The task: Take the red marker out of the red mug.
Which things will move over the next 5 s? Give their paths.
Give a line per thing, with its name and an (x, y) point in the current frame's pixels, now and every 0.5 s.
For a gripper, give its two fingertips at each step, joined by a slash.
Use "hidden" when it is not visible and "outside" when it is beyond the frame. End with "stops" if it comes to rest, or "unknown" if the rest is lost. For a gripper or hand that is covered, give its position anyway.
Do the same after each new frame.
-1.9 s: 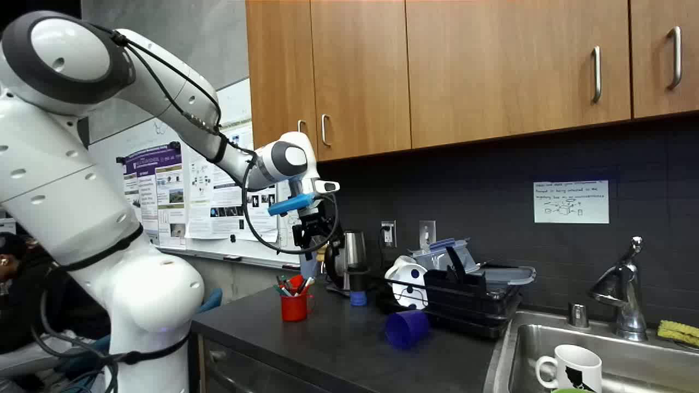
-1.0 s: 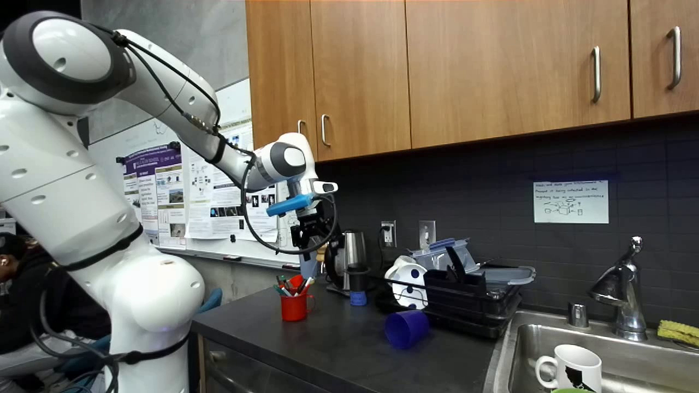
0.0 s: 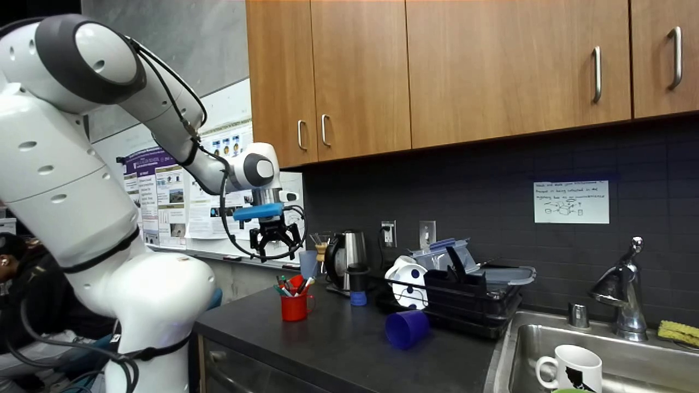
gripper: (292, 260)/(266, 263) (288, 262)/(262, 265) (288, 265)/(262, 268) (290, 270)/(265, 272) (291, 276)/(267, 277) (290, 279)/(271, 280) (285, 279)/(280, 280) (285, 279)/(284, 279) (294, 280)/(281, 280) (297, 282)/(275, 283) (289, 285)/(282, 286)

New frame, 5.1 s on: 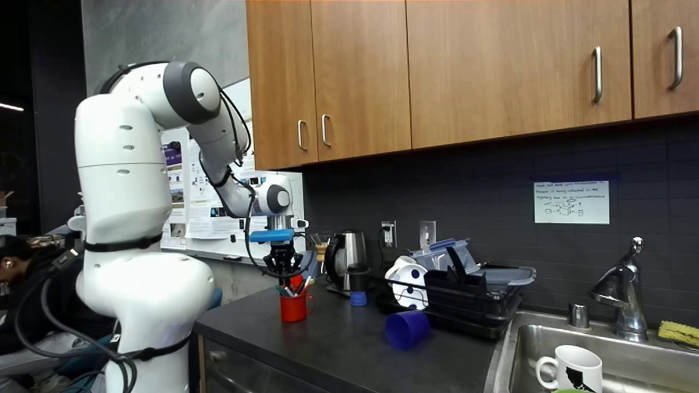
red marker: (291, 297) (286, 291) (287, 282) (284, 272) (264, 268) (248, 269) (243, 280) (238, 290) (233, 297) (227, 305) (227, 308)
gripper: (288, 285)/(283, 286) (288, 280)/(284, 280) (290, 267)/(286, 268) (286, 255)/(283, 256) (266, 251)/(262, 252) (249, 253)/(245, 254) (244, 263)/(240, 264) (237, 277)/(233, 278) (235, 285)/(232, 287) (226, 293)/(222, 294) (227, 297)/(223, 298)

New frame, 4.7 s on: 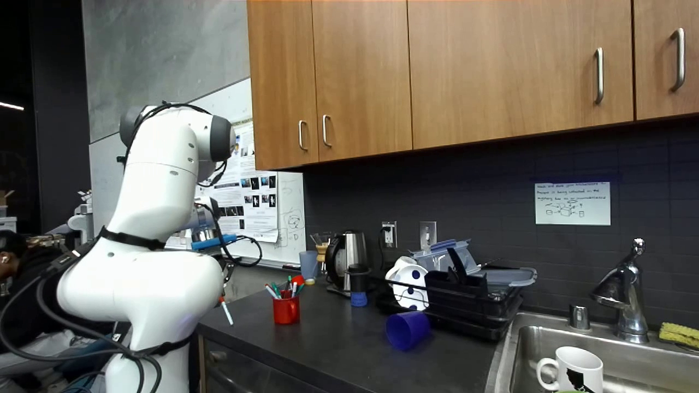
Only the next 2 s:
red marker: (225, 309) (229, 306) (233, 307) (237, 308) (240, 310)
gripper: (224, 296)/(221, 297) (230, 297)/(226, 298) (235, 297)/(230, 299) (249, 289)/(232, 294) (266, 266)/(242, 270)

